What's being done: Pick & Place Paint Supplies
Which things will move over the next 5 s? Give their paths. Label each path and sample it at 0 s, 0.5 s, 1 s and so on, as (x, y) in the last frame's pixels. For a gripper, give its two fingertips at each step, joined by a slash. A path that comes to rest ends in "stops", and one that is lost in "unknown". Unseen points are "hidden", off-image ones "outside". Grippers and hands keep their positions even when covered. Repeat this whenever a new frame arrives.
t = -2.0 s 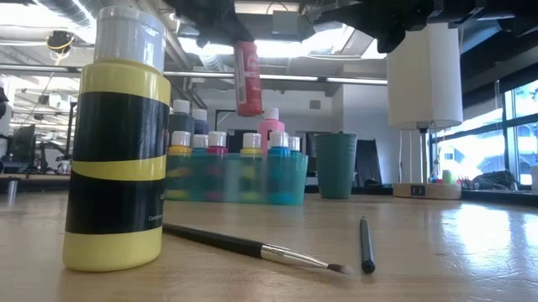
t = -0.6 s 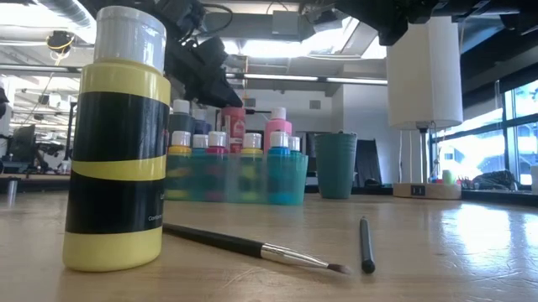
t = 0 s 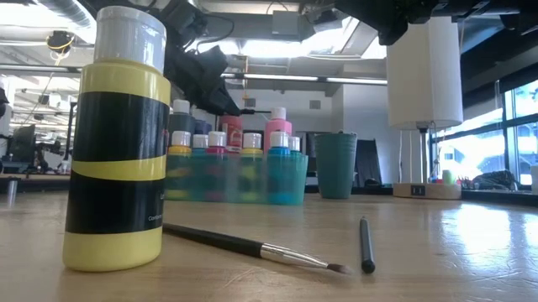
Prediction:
robot's left gripper: (234, 118)/(238, 116) (233, 119)/(239, 116) (236, 114)/(243, 110) (246, 44)/(250, 36) outside outside outside outside outside outside (215, 13)/outside
robot's right gripper: outside/(335, 4) outside/(335, 4) outside/(335, 4) outside/(335, 6) outside/(348, 5) (381, 63)/(357, 69) (384, 64)/(355, 72) (378, 145)/(354, 140) (359, 153)/(333, 143) (399, 169)/(364, 160) (396, 168)/(361, 159)

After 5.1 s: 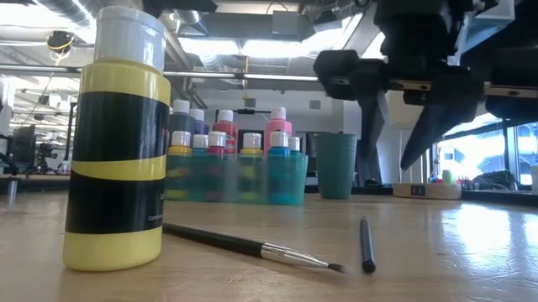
thin black paintbrush: (367, 244) (367, 244) (367, 244) (367, 244) (367, 244) (367, 244) (366, 244) (348, 240) (336, 216) (364, 172) (377, 127)
robot's left gripper: (217, 12)/outside outside outside outside outside outside outside outside outside outside outside
robot's right gripper: (396, 167)/(360, 158) (381, 219)/(347, 205) (367, 213)/(333, 197) (381, 220)/(345, 206) (379, 227)/(343, 216) (375, 227)/(353, 221) (379, 239)/(358, 234) (375, 236)/(358, 232) (368, 234)/(367, 234) (396, 214)/(396, 214) (418, 109)/(418, 109)

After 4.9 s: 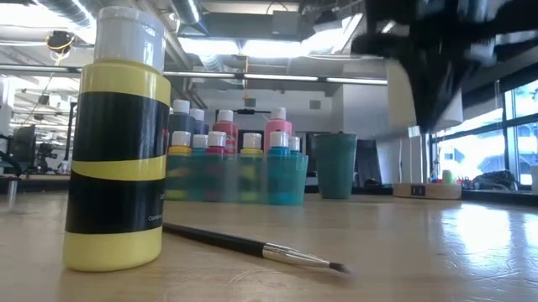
thin black paintbrush: (387, 136) (337, 91) (325, 64) (348, 55) (350, 72) (351, 88) (350, 103) (343, 118) (338, 133) (338, 155) (337, 162)
robot's right gripper: (421, 136)/(421, 136) (382, 78)/(382, 78) (359, 55)/(359, 55) (375, 44)/(375, 44) (383, 55)/(383, 55) (368, 60)/(368, 60) (361, 74)/(361, 74) (353, 91)/(353, 91) (349, 101)/(349, 101) (352, 107)/(345, 104) (351, 87)/(342, 81)

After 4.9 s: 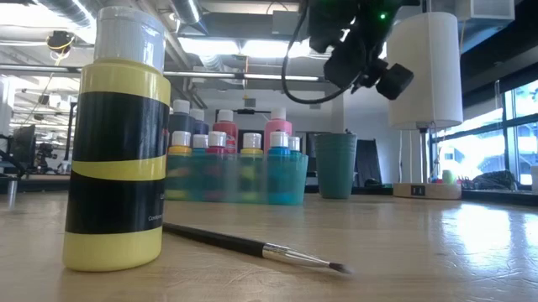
robot's left gripper: outside outside outside outside outside outside (153, 29)/outside (153, 75)/(61, 34) (168, 78)/(98, 39) (176, 67)/(108, 20) (189, 88)/(126, 60)
robot's right gripper: (352, 94)/(342, 88) (344, 52)/(337, 42) outside outside outside outside outside outside outside stops

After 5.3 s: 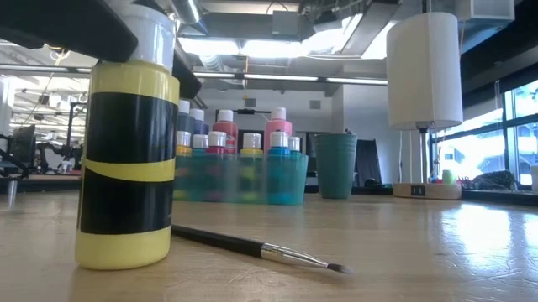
yellow paint bottle with black tape: (130, 140) (149, 96) (168, 52) (233, 21) (235, 56) (230, 92) (233, 118) (243, 135) (246, 148) (247, 145) (249, 143)
robot's left gripper: (191, 98)/(130, 71) (177, 107)/(142, 97) (196, 37)/(166, 10) outside (236, 26)/(246, 28) (222, 79)/(234, 83) (240, 99)/(252, 102) (237, 117)/(248, 120) (244, 130)/(255, 131) stops

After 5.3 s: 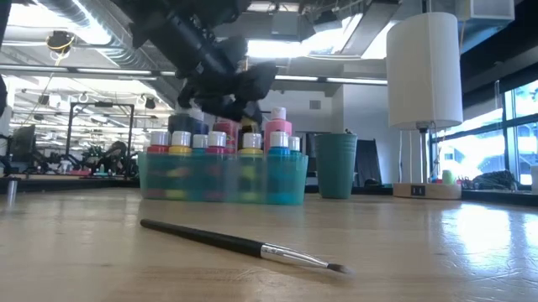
yellow paint bottle with black tape: (250, 141) (247, 127) (243, 125) (239, 128) (234, 132) (234, 139) (234, 146) (234, 152) (234, 157) stops
robot's left gripper: (246, 125)/(258, 125) (244, 109)/(256, 110) (241, 107)/(252, 109) (235, 110)/(247, 111) (230, 113)/(242, 114) (232, 118)/(244, 120) (232, 121)/(244, 123) (230, 133)/(243, 136) (231, 137)/(243, 140) stops

